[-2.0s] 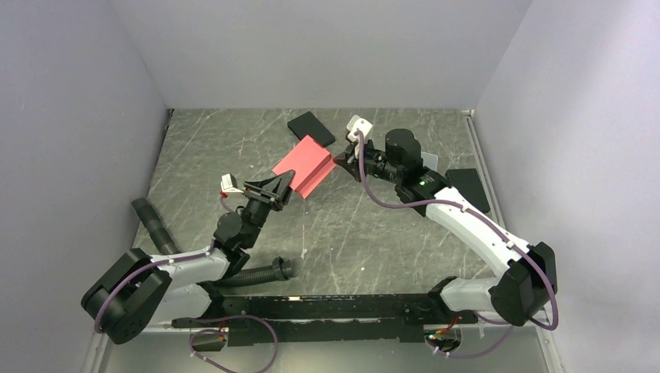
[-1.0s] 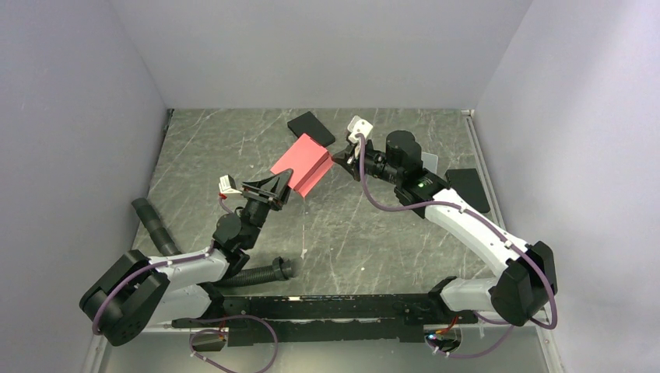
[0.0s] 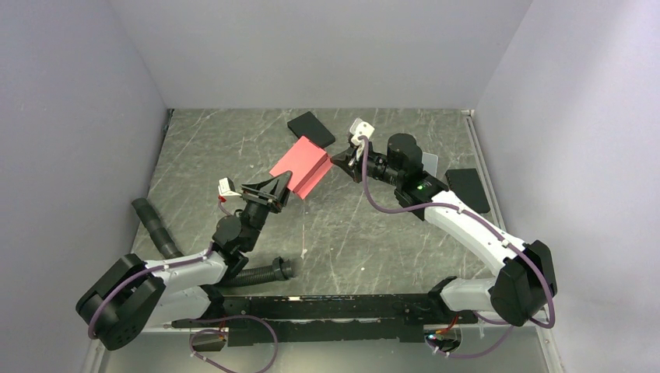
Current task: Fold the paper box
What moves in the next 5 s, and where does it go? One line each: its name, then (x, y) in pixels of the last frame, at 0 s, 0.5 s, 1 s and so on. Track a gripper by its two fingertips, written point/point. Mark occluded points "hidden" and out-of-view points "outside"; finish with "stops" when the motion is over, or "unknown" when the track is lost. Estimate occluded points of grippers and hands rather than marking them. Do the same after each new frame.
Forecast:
robot's right gripper: (330, 160)/(330, 159) (329, 160)/(330, 160) (329, 161)/(329, 161) (329, 162)/(329, 162) (330, 164)/(330, 164) (331, 165)/(331, 165) (331, 166)/(331, 166) (333, 166)/(333, 166) (330, 170)/(332, 167) (328, 173)/(332, 167) (333, 169)/(338, 159)

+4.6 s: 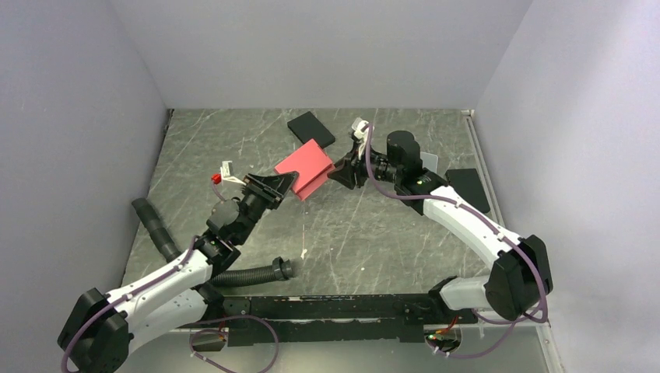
robot's right gripper: (327, 174)/(332, 166) (336, 168)/(341, 157) (333, 201)/(333, 199) (321, 197)/(321, 196) (320, 191)/(320, 191) (317, 193)/(317, 193) (316, 196)/(316, 195) (319, 205)/(319, 204) (339, 190)/(339, 189) (337, 185)/(337, 185) (337, 180)/(337, 180)

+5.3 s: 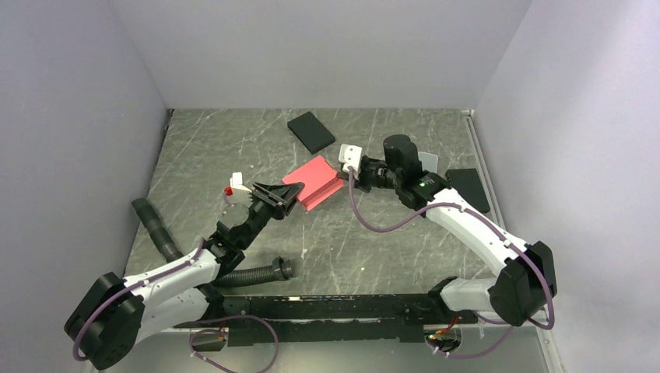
robot's right gripper: (337, 175)/(337, 175) (342, 192)/(342, 185) (329, 211)/(328, 205) (309, 200)/(310, 195) (305, 197)/(307, 192) stops

